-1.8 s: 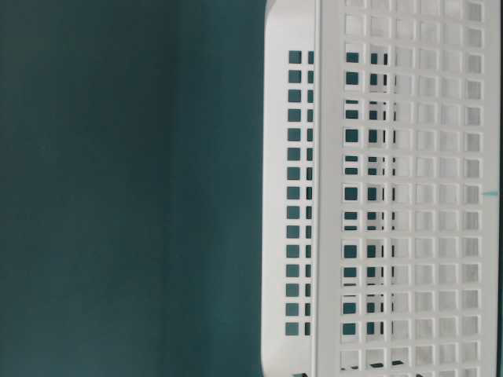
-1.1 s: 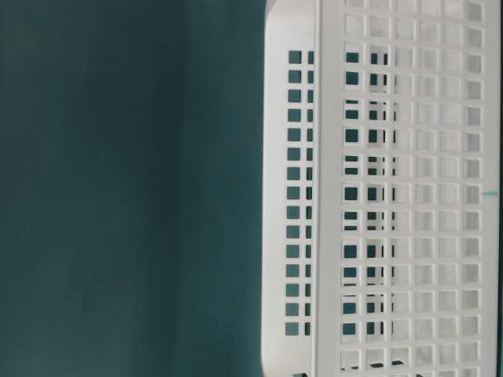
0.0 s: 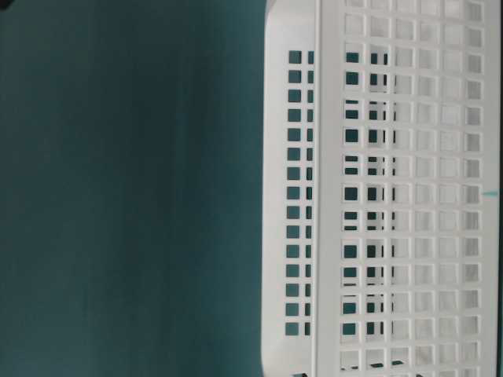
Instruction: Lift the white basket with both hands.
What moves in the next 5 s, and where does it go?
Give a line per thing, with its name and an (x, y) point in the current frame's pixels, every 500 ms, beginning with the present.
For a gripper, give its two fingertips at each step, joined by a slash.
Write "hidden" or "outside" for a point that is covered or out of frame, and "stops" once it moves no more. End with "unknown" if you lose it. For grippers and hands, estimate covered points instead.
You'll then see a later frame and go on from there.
white plastic basket: (385, 190) (385, 190) (385, 190) (385, 190) (385, 190) (386, 194) (386, 197) (359, 192) (251, 184) (147, 166) (24, 162)
right gripper: outside outside outside (281, 14)/(265, 0) (342, 26)/(326, 0) (361, 14)/(352, 0) (364, 7)/(359, 0) (339, 2)/(335, 0) (228, 0)/(224, 0) outside outside
left gripper: outside outside outside outside (351, 350)/(342, 375) (356, 362)/(350, 375) (360, 375)/(357, 375) (326, 371)/(324, 375) (214, 364)/(211, 375) (123, 353)/(122, 369) (16, 354)/(14, 371)

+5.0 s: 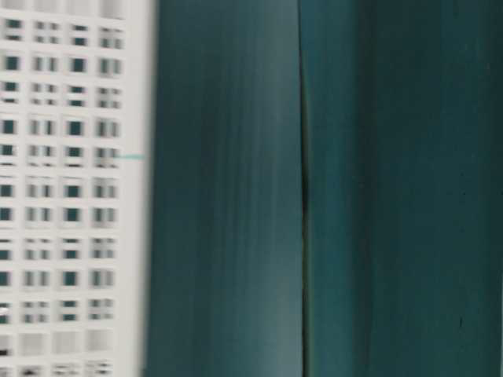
white plastic basket: (25, 162) (0, 153) (0, 157) (0, 173) (104, 181) (208, 190) (290, 198) (330, 199) (354, 196) (377, 194) (386, 193)
right gripper: outside outside outside outside outside (211, 0)/(207, 0) (263, 1)/(259, 0) (310, 2)/(306, 0) (334, 1)/(330, 0) (358, 0)/(355, 0) (370, 7)/(363, 0)
left gripper: (16, 354)/(14, 371) outside outside outside outside (215, 375)/(212, 375) (256, 375)/(253, 375) (298, 375)/(294, 375) (324, 375)/(321, 375) (350, 375)/(347, 375) (361, 369)/(356, 375)

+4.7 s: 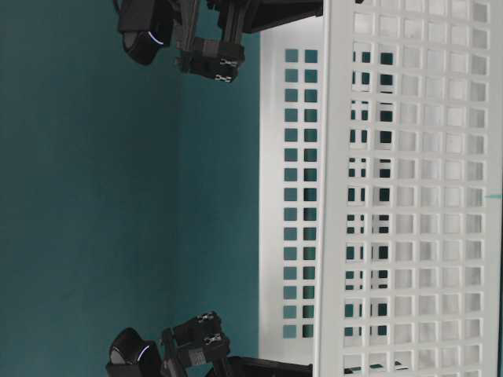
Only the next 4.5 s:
right gripper: (368, 0)/(364, 0) (371, 12)/(363, 0) (374, 24)/(362, 0) (329, 36)/(318, 0) (222, 44)/(220, 0) (95, 72)/(143, 33) (16, 79)/(65, 45) outside outside outside
left gripper: (360, 375)/(357, 375) (362, 365)/(355, 375) (364, 355)/(354, 375) (328, 355)/(319, 375) (248, 358)/(241, 375) outside outside outside outside outside

